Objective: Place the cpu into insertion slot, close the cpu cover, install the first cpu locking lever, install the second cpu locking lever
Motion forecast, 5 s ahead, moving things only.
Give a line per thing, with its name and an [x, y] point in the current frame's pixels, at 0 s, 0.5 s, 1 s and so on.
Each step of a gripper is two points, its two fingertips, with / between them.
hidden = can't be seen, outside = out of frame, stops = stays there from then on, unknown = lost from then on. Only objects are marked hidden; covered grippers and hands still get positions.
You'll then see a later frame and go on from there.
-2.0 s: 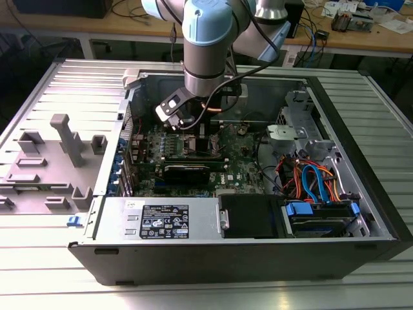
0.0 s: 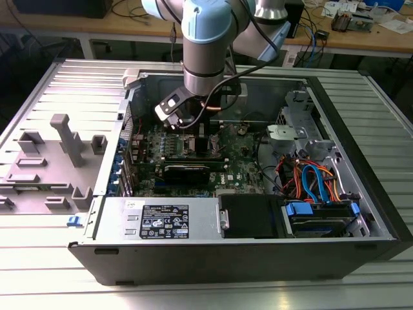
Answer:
gripper: [201, 154]/[201, 137] [201, 153]/[201, 135] [201, 150]/[201, 136] [201, 147]/[201, 139] [201, 143]/[201, 143] stops

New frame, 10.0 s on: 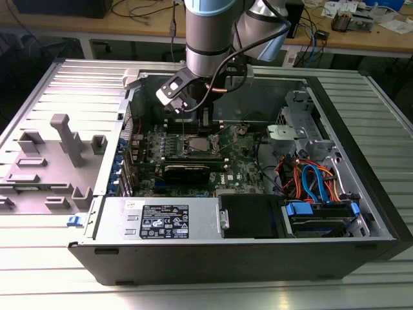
gripper: [203, 135]/[203, 135] [204, 135]/[204, 135] [205, 133]/[205, 133] [205, 132]/[205, 132] [205, 132]/[205, 132] [209, 132]/[209, 132] [211, 132]/[211, 132] [212, 132]/[212, 132] [213, 130]/[213, 130] [214, 130]/[214, 130] [217, 130]/[217, 130]

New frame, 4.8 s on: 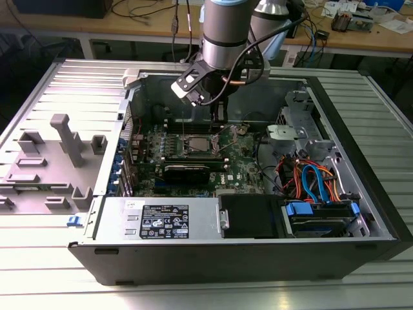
gripper: [216, 130]/[216, 130] [219, 130]/[219, 130] [222, 130]/[222, 130] [223, 130]/[223, 130] [224, 129]/[224, 129] [225, 129]/[225, 129] [226, 129]/[226, 129] [228, 129]/[228, 129] [230, 129]/[230, 129] stops

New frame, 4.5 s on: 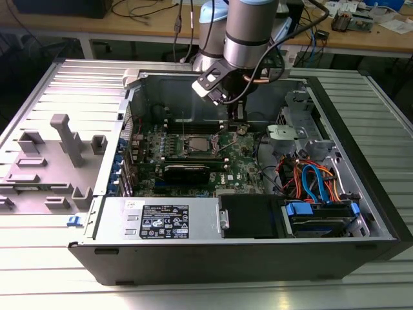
gripper: [231, 129]/[231, 129] [233, 129]/[233, 129] [234, 129]/[234, 129] [236, 130]/[236, 129] [237, 130]/[237, 129] [239, 129]/[239, 129] [240, 128]/[240, 128] [243, 128]/[243, 128] [244, 128]/[244, 128] stops

